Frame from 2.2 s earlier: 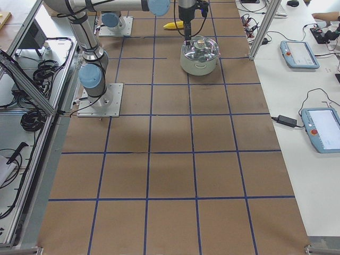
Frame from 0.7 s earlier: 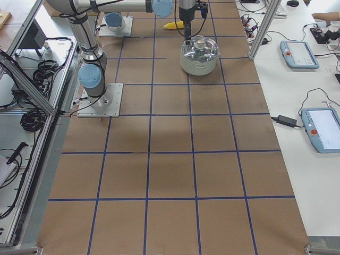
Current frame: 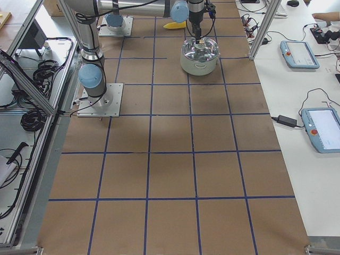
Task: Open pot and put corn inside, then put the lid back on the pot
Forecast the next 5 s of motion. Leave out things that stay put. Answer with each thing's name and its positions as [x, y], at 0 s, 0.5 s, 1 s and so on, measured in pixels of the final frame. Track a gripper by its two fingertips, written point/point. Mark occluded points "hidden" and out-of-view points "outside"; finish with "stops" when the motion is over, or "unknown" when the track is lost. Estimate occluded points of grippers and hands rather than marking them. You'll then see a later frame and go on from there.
glass pot lid: [200, 48] [200, 48] [200, 48] [200, 48] [200, 48] [200, 48] [200, 48] [200, 48] [203, 45] [207, 41] [207, 40]
yellow corn cob: [175, 25] [175, 25] [175, 25] [175, 25] [175, 25] [175, 25] [175, 25] [176, 25] [177, 21] [178, 17] [182, 17]
right gripper: [198, 44]/[198, 39] [201, 44]/[201, 39] [205, 45]/[204, 40] [206, 46]/[205, 41] [206, 47]/[205, 42] [205, 48]/[205, 43] [204, 48]/[203, 43] [202, 47]/[202, 44] [205, 43]/[205, 39] [209, 38]/[209, 35] [210, 37]/[209, 34]
left gripper: [177, 19]/[177, 14] [177, 21]/[177, 17] [176, 23]/[176, 19] [176, 25]/[176, 21] [176, 25]/[176, 21] [176, 25]/[176, 22] [176, 25]/[176, 23] [176, 25]/[176, 23] [178, 21]/[178, 19] [179, 17]/[179, 15] [187, 16]/[186, 13]

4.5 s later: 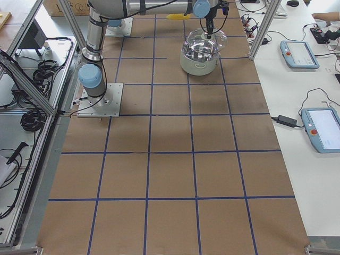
glass pot lid: [207, 41] [207, 40] [206, 40] [204, 42] [198, 43] [188, 44] [188, 44] [194, 44] [198, 46] [201, 47] [202, 48]
yellow corn cob: [178, 16] [182, 17] [187, 20] [193, 28] [198, 38] [202, 51] [204, 57] stops
right gripper: [209, 38]/[209, 35] [210, 37]/[209, 34] [210, 37]/[209, 34] [207, 39]/[206, 35] [201, 40]/[201, 37] [192, 42]/[192, 38] [191, 41]/[191, 38] [196, 41]/[196, 37] [199, 43]/[199, 39] [202, 45]/[202, 42] [204, 46]/[203, 43]
left gripper: [180, 16]/[180, 14] [187, 15]/[186, 13] [194, 18]/[192, 16] [199, 27]/[197, 25] [201, 30]/[200, 28] [200, 26]/[199, 23] outside outside outside [178, 22]/[178, 19] [179, 23]/[179, 19]

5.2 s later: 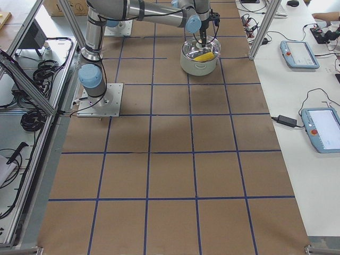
right gripper: [204, 47]/[203, 43] [204, 46]/[203, 43] [204, 46]/[203, 43] [203, 46]/[203, 43] [203, 46]/[203, 42] [203, 46]/[203, 42] [205, 45]/[204, 40] [207, 43]/[207, 38] [193, 47]/[193, 42] [181, 51]/[181, 46] [182, 48]/[182, 44]
left gripper: [179, 23]/[179, 20] [181, 22]/[181, 18] [183, 20]/[183, 17] [183, 20]/[183, 16] [183, 19]/[183, 15] [183, 18]/[183, 14] outside outside outside outside outside

